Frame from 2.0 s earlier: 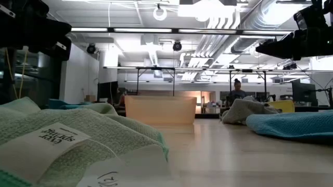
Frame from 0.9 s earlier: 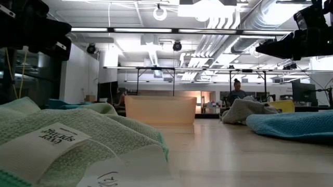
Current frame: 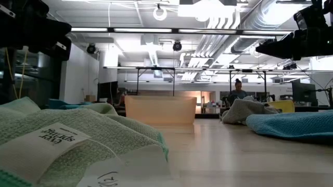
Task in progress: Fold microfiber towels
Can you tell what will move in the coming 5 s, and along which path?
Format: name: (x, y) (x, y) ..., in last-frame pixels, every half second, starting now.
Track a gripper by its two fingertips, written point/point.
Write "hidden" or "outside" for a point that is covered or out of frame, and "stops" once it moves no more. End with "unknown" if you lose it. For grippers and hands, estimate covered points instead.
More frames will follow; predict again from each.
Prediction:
robot's left gripper: (69, 28)/(69, 28) (69, 28)/(69, 28) (69, 28)/(69, 28) (69, 28)/(69, 28) (69, 28)/(69, 28) (69, 28)/(69, 28) (69, 28)/(69, 28) (69, 28)/(69, 28) (74, 11)/(74, 11) (83, 7)/outside outside
robot's right gripper: (256, 50)/(256, 50) (256, 50)/(256, 50) (256, 50)/(256, 50) (256, 50)/(256, 50) (256, 50)/(256, 50) (256, 45)/(256, 45) outside outside (242, 50)/(242, 50) (295, 89)/(288, 92) (326, 89)/(313, 93)

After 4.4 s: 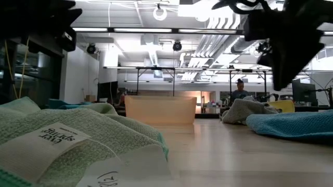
blue microfiber towel: (298, 126) (298, 126) (298, 126) (299, 127) (283, 129) (267, 130) (257, 131) (257, 131) (257, 131) (231, 123) (212, 118)
robot's left gripper: (81, 10)/(75, 4) outside (128, 5)/outside (146, 17)/(135, 5) (148, 21)/(138, 11) (148, 69)/(146, 64) (151, 110)/(155, 106) (156, 117)/(160, 114) (161, 117)/(163, 113) (150, 78)/(150, 78) (102, 75)/(102, 75)
robot's right gripper: (284, 87)/(279, 90) (321, 90)/(309, 93) outside outside (206, 105)/(206, 105) (211, 61)/(211, 61) (213, 66)/(212, 66) (209, 62)/(209, 62) (208, 61)/(208, 61) (217, 72)/(217, 72) (231, 110)/(231, 110)

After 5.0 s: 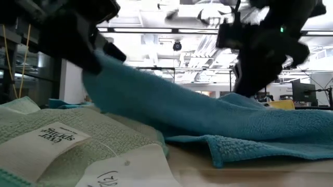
blue microfiber towel: (212, 118) (232, 135) (237, 140) (237, 140) (237, 140) (237, 140) (237, 140) (237, 140) (235, 132) (211, 102) (196, 79)
robot's left gripper: (102, 75)/(102, 75) (89, 132)/(89, 132) (94, 131)/(94, 131) (95, 130)/(95, 130) (95, 130)/(95, 130) (96, 129)/(96, 129) (98, 127)/(97, 127) (98, 127)/(97, 127) (119, 89)/(119, 89) (146, 20)/(146, 20) (140, 19)/(140, 19)
robot's right gripper: (231, 110)/(231, 110) (297, 139)/(296, 139) outside (276, 108)/(274, 108) (240, 108)/(228, 108) (246, 115)/(232, 117) (251, 131)/(235, 131) (250, 130)/(249, 130) (237, 67)/(237, 67) (252, 46)/(252, 46) (251, 10)/(251, 10)

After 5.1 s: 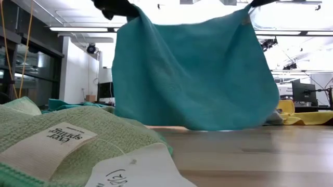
blue microfiber towel: (194, 75) (198, 67) (214, 74) (249, 87) (270, 95) stops
robot's left gripper: (139, 16)/(139, 16) (125, 23)/(125, 22) (121, 39)/(120, 38) (147, 88)/(146, 90) (173, 117)/(171, 120) (171, 119)/(169, 118) (173, 126)/(172, 126) (177, 114)/(176, 113) (179, 113)/(178, 112) (183, 121)/(181, 120) (185, 118)/(184, 117)
robot's right gripper: (252, 4)/(252, 4) outside outside outside stops

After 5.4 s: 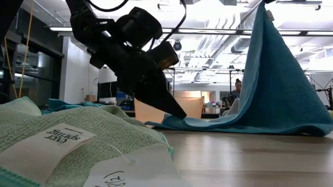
blue microfiber towel: (271, 95) (249, 92) (187, 57) (180, 60) (174, 62) (168, 64) (131, 75) (95, 86) (81, 90) stops
light green towel with tags: (80, 148) (80, 148) (83, 145) (84, 146) (86, 146) stops
robot's left gripper: (184, 117)/(184, 117) (172, 44)/(172, 44) outside outside outside (90, 8)/(90, 8) (92, 7)/(92, 7) (95, 14)/(95, 14) stops
robot's right gripper: (266, 1)/(266, 1) outside outside outside outside outside outside (251, 22)/(251, 22) (208, 65)/(208, 65) (181, 95)/(179, 92) (157, 112)/(156, 105)

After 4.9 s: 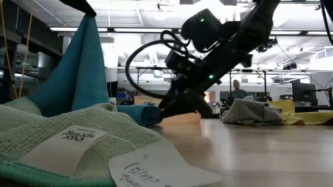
blue microfiber towel: (81, 90) (81, 90) (82, 90) (82, 91) (82, 91) (82, 91) (82, 91) (82, 91) (87, 90) (114, 84) (152, 77)
robot's left gripper: (95, 16)/(95, 16) (95, 16)/(95, 16) (95, 16)/(95, 16) (95, 16)/(95, 16) (95, 16)/(95, 16) (95, 16)/(95, 16) (95, 16)/(95, 16) (95, 16)/(95, 16) (95, 16)/(95, 16) (101, 10)/(101, 10) outside
robot's right gripper: (159, 114)/(158, 107) (157, 111)/(156, 106) (160, 110)/(159, 104) (164, 100)/(163, 94) (162, 104)/(161, 99) (163, 118)/(162, 114) (159, 118)/(158, 113) (154, 111)/(153, 106) (155, 97)/(155, 97) (185, 52)/(185, 52) (227, 7)/(227, 7)

